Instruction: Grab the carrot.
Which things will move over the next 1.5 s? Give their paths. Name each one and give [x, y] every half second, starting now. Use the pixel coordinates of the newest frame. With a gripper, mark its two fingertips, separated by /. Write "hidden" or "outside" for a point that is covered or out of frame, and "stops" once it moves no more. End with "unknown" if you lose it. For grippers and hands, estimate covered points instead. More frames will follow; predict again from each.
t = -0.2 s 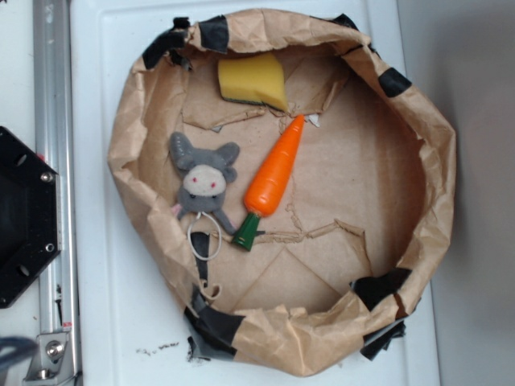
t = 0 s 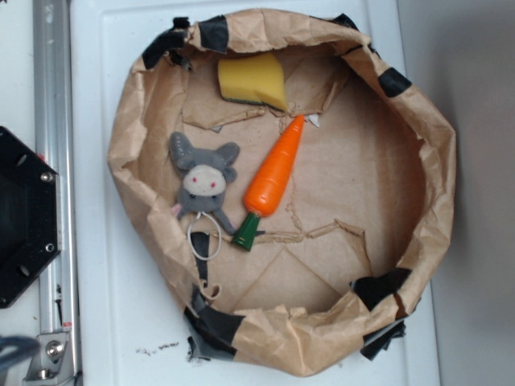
robot's right gripper: outside [82, 143]/[117, 253] [231, 173]/[285, 241] [261, 185]/[304, 240]

